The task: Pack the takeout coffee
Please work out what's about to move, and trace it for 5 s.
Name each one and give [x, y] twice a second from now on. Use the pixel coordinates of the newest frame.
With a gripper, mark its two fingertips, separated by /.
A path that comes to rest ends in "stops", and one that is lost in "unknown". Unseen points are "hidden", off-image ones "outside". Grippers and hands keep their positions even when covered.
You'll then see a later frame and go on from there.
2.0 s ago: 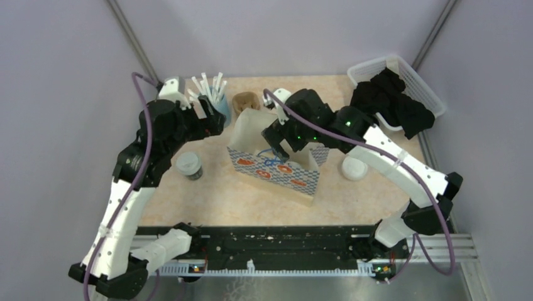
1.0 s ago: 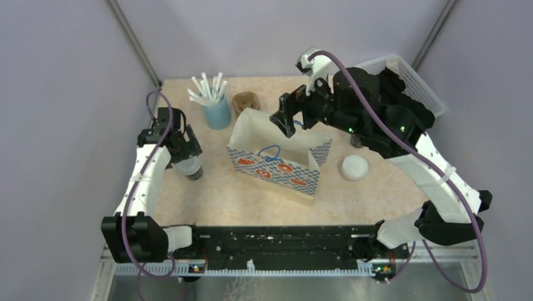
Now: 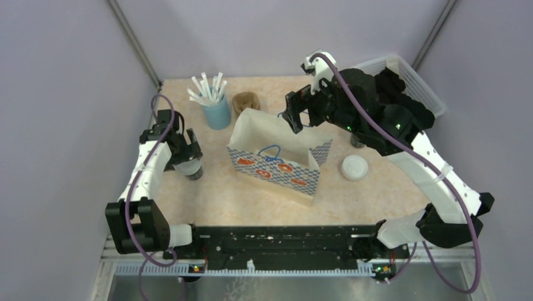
dark coffee cup with white lid: [190, 166] [190, 166] [190, 166] [190, 166] [191, 165] [193, 164] [195, 157] [194, 144] [195, 134] [198, 123] [206, 108]
robot's left gripper: [175, 168]/[197, 159] [176, 168]/[198, 160] [177, 167]/[198, 159] [177, 164]/[197, 158] [177, 164]/[197, 157] [178, 163]/[197, 157] [183, 156]/[201, 149] [182, 149]/[200, 142] [179, 133]/[200, 128] [176, 126]/[198, 123] [186, 112]/[208, 114]
robot's right gripper: [283, 113]/[310, 96] [286, 114]/[312, 97] [285, 116]/[311, 98] [285, 116]/[311, 100] [285, 116]/[311, 100] [284, 116]/[310, 100] [315, 119]/[346, 116] [308, 148]/[337, 157] [307, 146]/[330, 159] [318, 149]/[325, 152] [311, 134]/[311, 134]

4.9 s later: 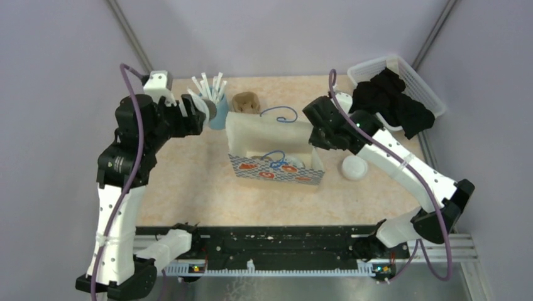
dark coffee cup with white lid: [202, 109] [219, 107] [241, 128] [252, 128] [257, 137] [262, 148] [266, 155] hidden hidden hidden hidden
dark coffee cup with white lid: [291, 166] [282, 154] [281, 151] [284, 155] [284, 153] [284, 151] [284, 149] [283, 149] hidden hidden hidden
robot's left gripper: [180, 115]/[203, 114] [196, 104]/[216, 113] [218, 121]/[231, 134] [231, 122]/[244, 130] [240, 131]/[256, 142] [251, 140]/[267, 152] [253, 154]/[269, 169] [247, 156]/[263, 170] [247, 161]/[262, 175] [246, 163]/[262, 175] [249, 159]/[264, 172]
robot's right gripper: [315, 139]/[316, 139] [305, 120]/[305, 119] [300, 113]/[300, 113] [303, 122]/[303, 122] [303, 119]/[303, 119] [300, 116]/[300, 116] [299, 111]/[299, 111] [296, 112]/[296, 112] stops

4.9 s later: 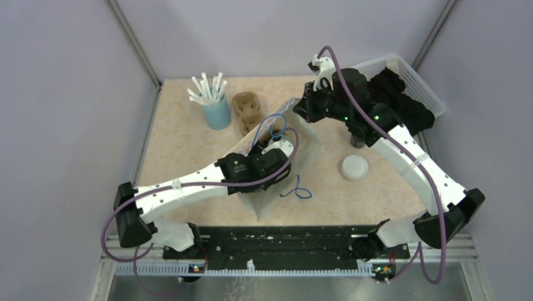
patterned paper bag with blue handles: [277, 157] [273, 157] [272, 158] [269, 157] [267, 154] [270, 149] [267, 142] [267, 142] [269, 144] stops
robot's left gripper: [249, 160]/[264, 173] [251, 159]/[265, 174] [246, 166]/[259, 181] [245, 166]/[258, 181] [245, 165]/[258, 179] [245, 164]/[257, 178] [247, 156]/[259, 169] [255, 152]/[266, 164] [254, 150]/[268, 164] [250, 154]/[267, 168] [252, 139]/[271, 152]
robot's right gripper: [294, 108]/[294, 108] [294, 110]/[295, 110] [294, 110]/[295, 110] [293, 111]/[293, 111] [296, 114]/[296, 114] [301, 119]/[301, 119] [298, 115]/[298, 115] [296, 114]/[296, 114] [295, 113]/[296, 113] [291, 114]/[301, 114] [290, 116]/[306, 116]

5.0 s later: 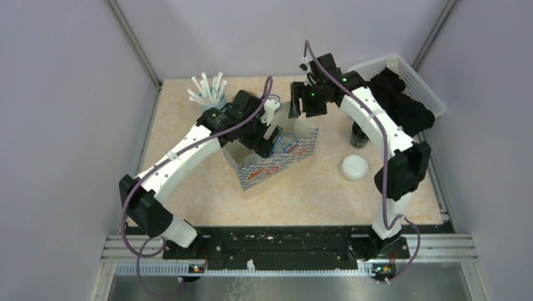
white wrapped straw: [209, 94] hidden hidden [209, 94] [209, 94] [209, 91] [205, 69] [217, 96] [241, 115] [258, 131] [256, 151]
robot's left gripper: [252, 139]/[271, 152] [245, 111]/[268, 125] [208, 92]/[237, 92] [207, 87]/[222, 84] [215, 87]/[221, 86] [215, 83]/[215, 83] [192, 48]/[192, 48] [176, 80]/[176, 80] [217, 98]/[217, 98] [239, 113]/[257, 118] [200, 87]/[226, 84]
robot's right gripper: [290, 116]/[306, 116] [289, 116]/[309, 114] [294, 109]/[316, 107] [301, 96]/[325, 92] [309, 103]/[335, 99] [310, 102]/[335, 99] [314, 103]/[339, 100] [321, 107]/[346, 106] [325, 108]/[350, 110] [327, 116]/[352, 119] [322, 118]/[347, 120]

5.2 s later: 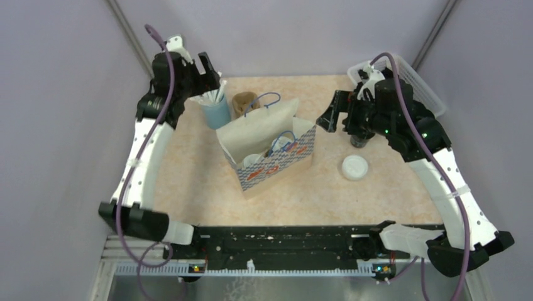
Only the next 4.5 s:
white wrapped straw: [204, 94] [204, 94] [206, 95] [207, 92] [204, 73] [224, 82] [244, 111] [254, 140] stops
robot's left gripper: [195, 83]/[218, 76] [203, 75]/[215, 73] [200, 76]/[210, 75] [205, 75]/[205, 75] [193, 45]/[193, 45] [175, 41]/[175, 41] [230, 83]/[230, 83] [207, 102]/[227, 105] [156, 84]/[183, 86] unknown
robot's right gripper: [318, 120]/[343, 120] [316, 127]/[339, 126] [315, 129]/[339, 127] [315, 130]/[338, 128] [316, 126]/[339, 126] [321, 126]/[344, 127] [332, 127]/[355, 129] [333, 135]/[356, 138] [354, 111]/[377, 114] unknown

